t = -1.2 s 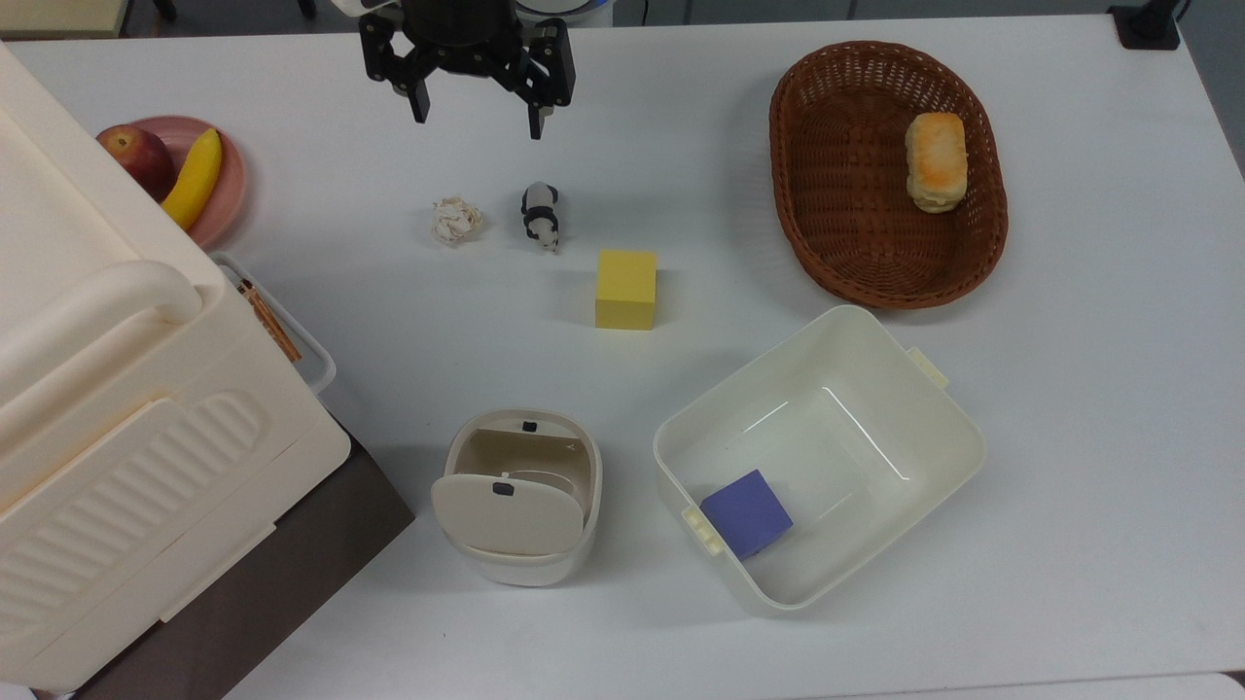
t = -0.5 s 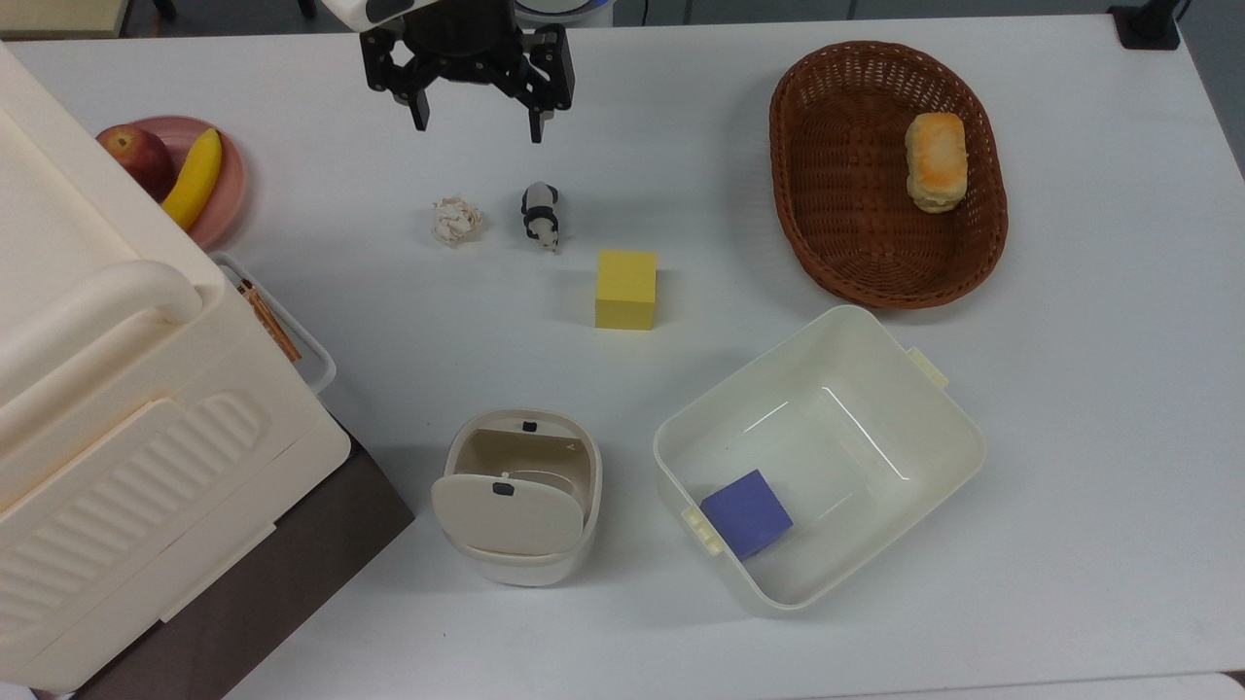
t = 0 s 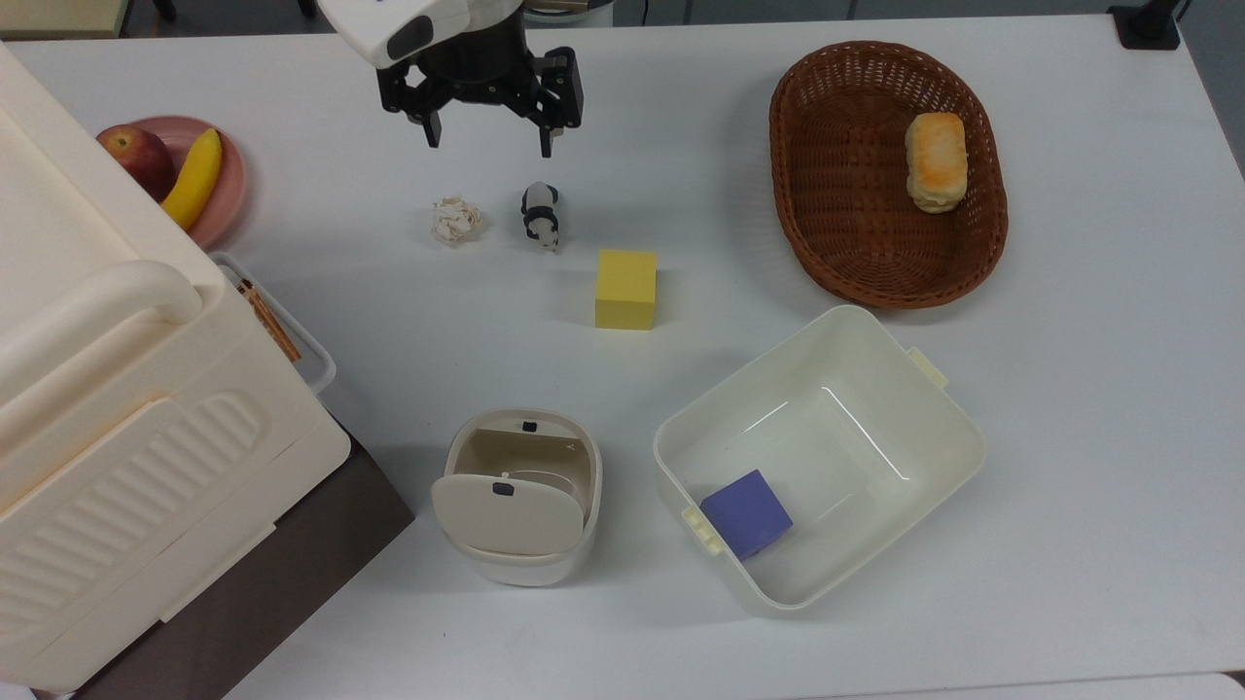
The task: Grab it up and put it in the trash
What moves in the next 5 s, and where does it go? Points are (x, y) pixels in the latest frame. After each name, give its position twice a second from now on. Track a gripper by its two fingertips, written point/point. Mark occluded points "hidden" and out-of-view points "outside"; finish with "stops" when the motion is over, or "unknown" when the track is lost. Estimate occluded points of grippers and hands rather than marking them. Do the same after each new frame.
crumpled white paper ball: (457, 220) (457, 220) (457, 220) (457, 220) (457, 220) (457, 220) (457, 220) (456, 220) (450, 228) (450, 253) (463, 291)
gripper: (441, 139)/(543, 148) (458, 144)/(558, 152) (480, 148)/(577, 153) (517, 173)/(611, 173) (559, 223)/(647, 225) (547, 239)/(634, 242) (436, 202)/(521, 197) (402, 210)/(479, 203) (419, 229)/(468, 224) (419, 259)/(459, 258) (438, 294)/(490, 296)

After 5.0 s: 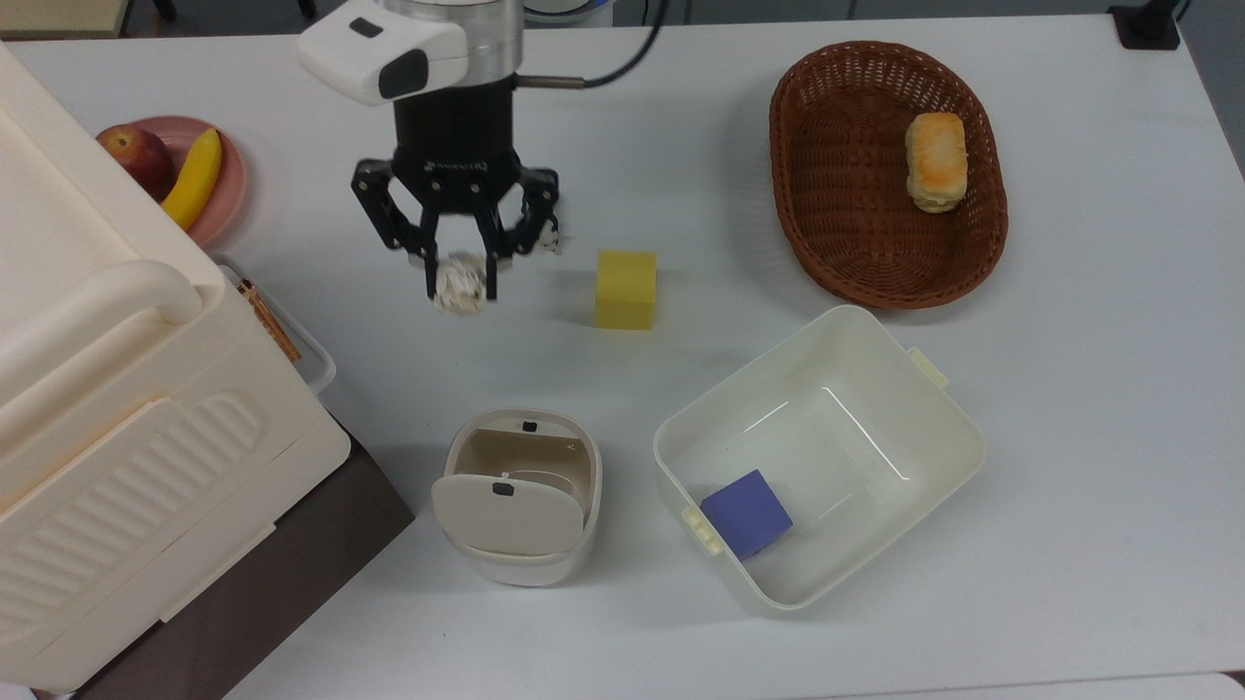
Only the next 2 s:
crumpled white paper ball: (459, 284) (527, 416) hidden hidden hidden
gripper: (437, 288)/(488, 290) (497, 415)/(562, 422) (478, 415)/(590, 431) (441, 259)/(545, 283) (457, 133)/(562, 150)

